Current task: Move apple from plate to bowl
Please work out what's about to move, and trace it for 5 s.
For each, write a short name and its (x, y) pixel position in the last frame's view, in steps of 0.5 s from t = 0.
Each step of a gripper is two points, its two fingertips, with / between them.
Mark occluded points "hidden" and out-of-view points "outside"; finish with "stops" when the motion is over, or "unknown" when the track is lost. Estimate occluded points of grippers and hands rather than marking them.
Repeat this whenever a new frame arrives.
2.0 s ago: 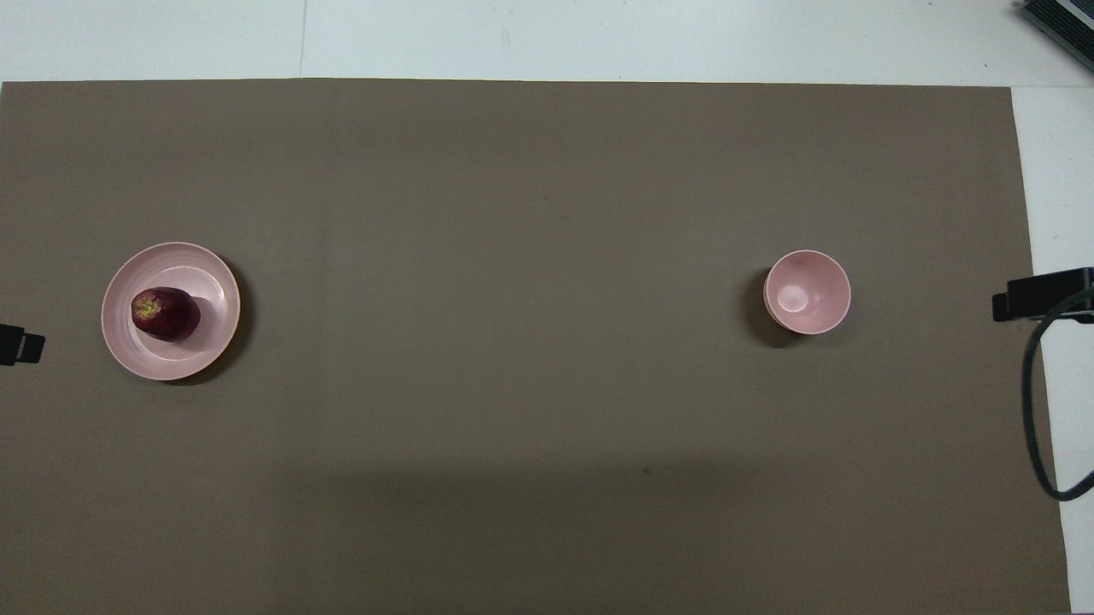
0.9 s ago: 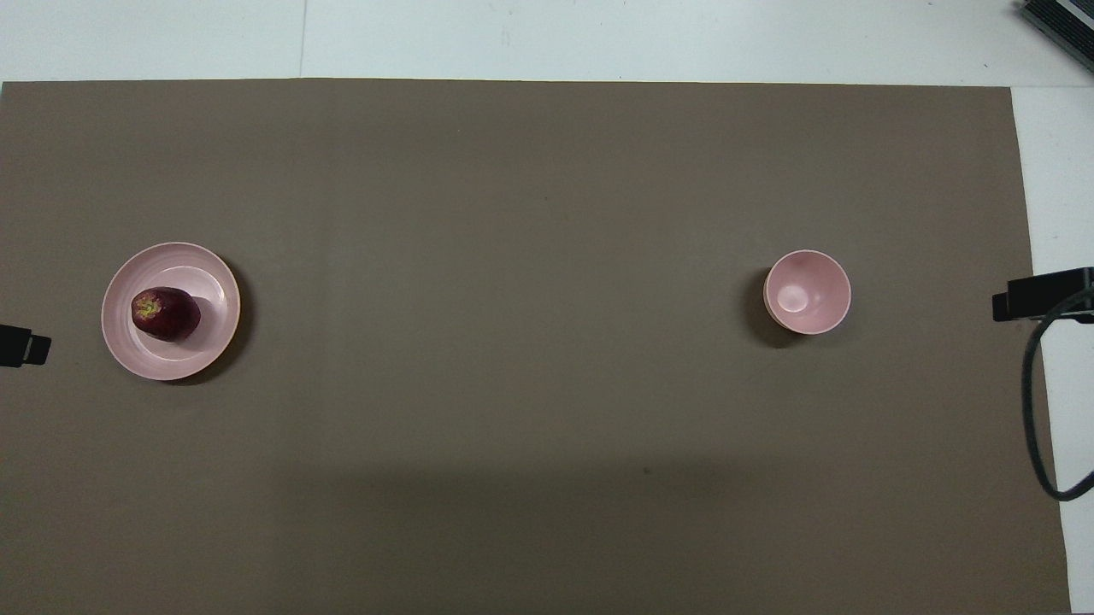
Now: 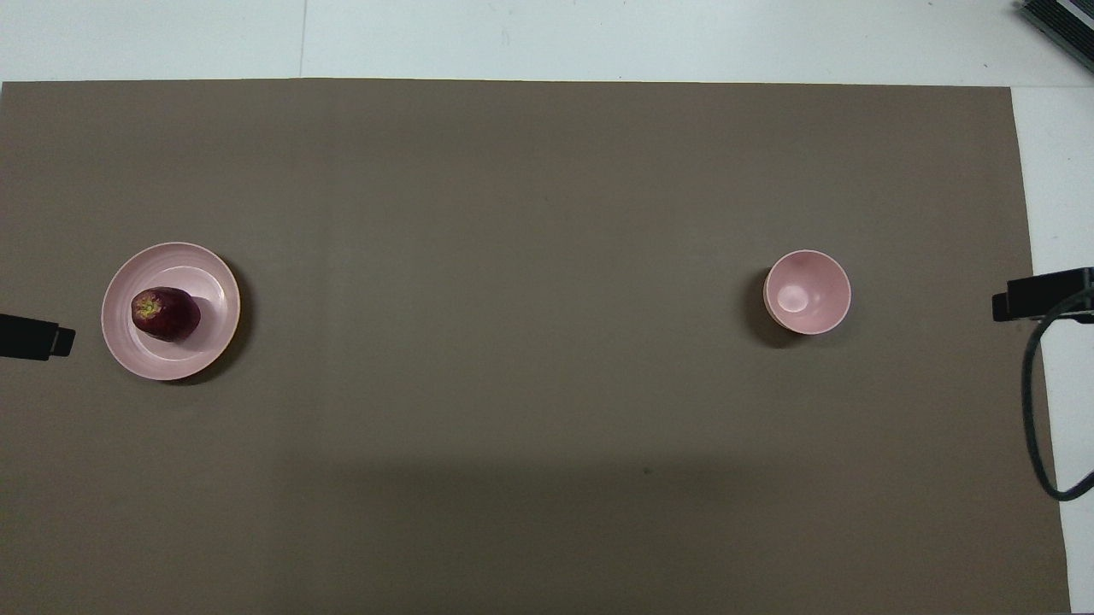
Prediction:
dark red apple: (166, 313) (166, 313) (166, 313) (166, 313) (166, 312) (168, 305) (179, 281) (317, 307) (442, 334) (542, 342) (625, 343)
robot's left gripper: (61, 340)/outside (112, 297)/(21, 285) (145, 305)/(69, 301) (177, 300)/(111, 298) (191, 313)/(128, 312) (183, 301)/(138, 300) (193, 280)/(144, 274) (326, 300)/(279, 298) (465, 330)/(418, 334) (579, 342)/(530, 351) (651, 341)/(599, 348)
robot's right gripper: outside/(1003, 308) outside/(1003, 308) outside/(1003, 308) outside/(1003, 308) outside/(1008, 308) outside/(1005, 300) (1027, 317)/(934, 289) (877, 351)/(797, 311) (812, 386)/(748, 323) (767, 390)/(722, 311) (740, 387)/(707, 304)

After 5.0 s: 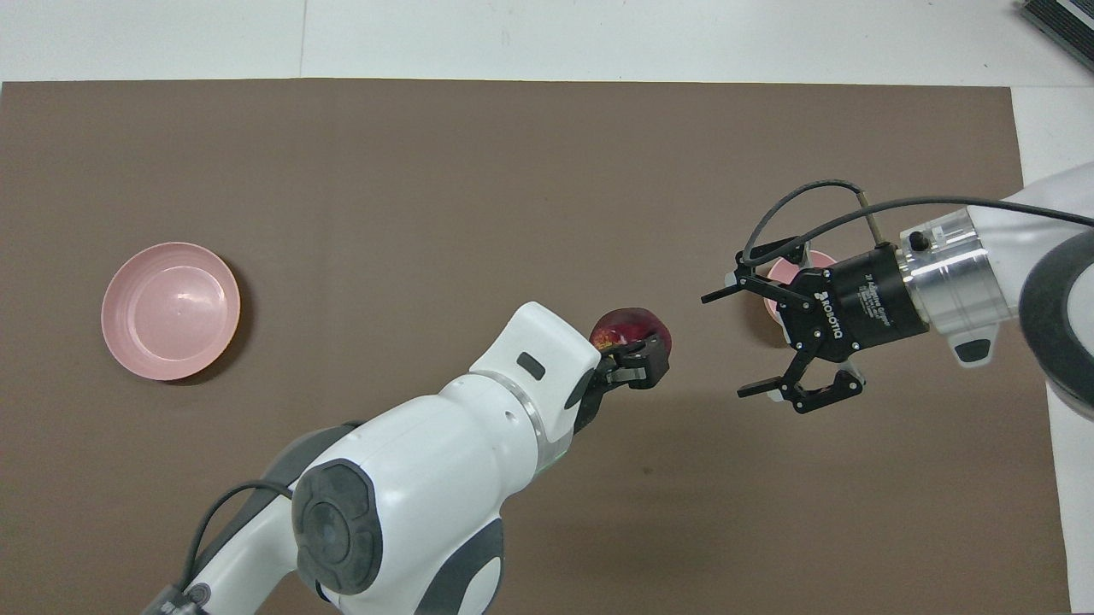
dark red apple: (631, 343) (655, 340) (665, 345) (665, 345) (667, 348) (668, 350) (671, 352) (686, 360) (728, 384) (786, 376) (828, 322)
robot's left gripper: (654, 341)/(601, 348) (680, 339)/(625, 343) (691, 344)/(635, 347) (692, 344)/(636, 348) (693, 348)/(637, 352) (694, 350)/(638, 354) (695, 353)/(640, 357) (701, 348)/(622, 356) (626, 336)/(554, 350) (453, 301)/(387, 316) (324, 286)/(249, 285)
robot's right gripper: (738, 387)/(705, 303) (729, 374)/(704, 288) (706, 374)/(683, 286) (680, 391)/(655, 305) (670, 392)/(648, 315) (671, 390)/(647, 320) (673, 391)/(648, 322) (689, 398)/(660, 333) (739, 410)/(699, 359) (809, 396)/(755, 369) (856, 322)/(801, 314)

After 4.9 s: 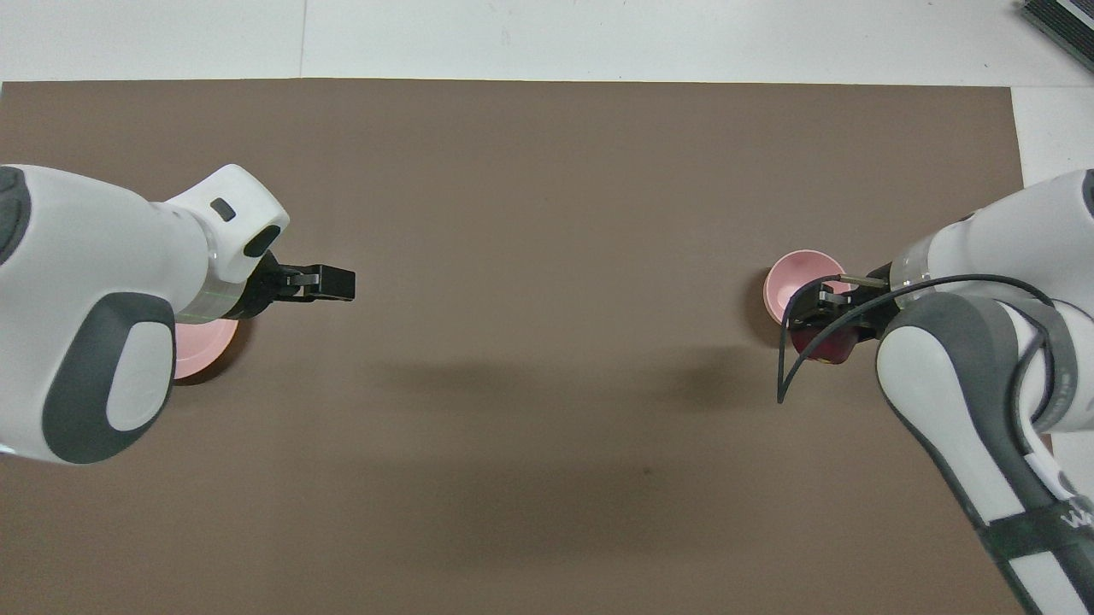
dark red apple: (824, 335) (826, 305) (815, 296) (807, 294) stops
robot's left gripper: (346, 290)/(273, 292) (238, 276)/(153, 267) (116, 299)/(13, 289) (81, 317)/outside (50, 315)/outside (49, 316)/outside (40, 316)/outside stops
robot's right gripper: (849, 336)/(793, 325) (844, 299)/(792, 295) (844, 295)/(793, 292) (835, 293)/(785, 290) (830, 296)/(781, 294) (828, 297)/(780, 295) (835, 296)/(777, 293) (856, 276)/(793, 273) (959, 277)/(879, 277) (1089, 293)/(987, 291) outside/(1000, 305)

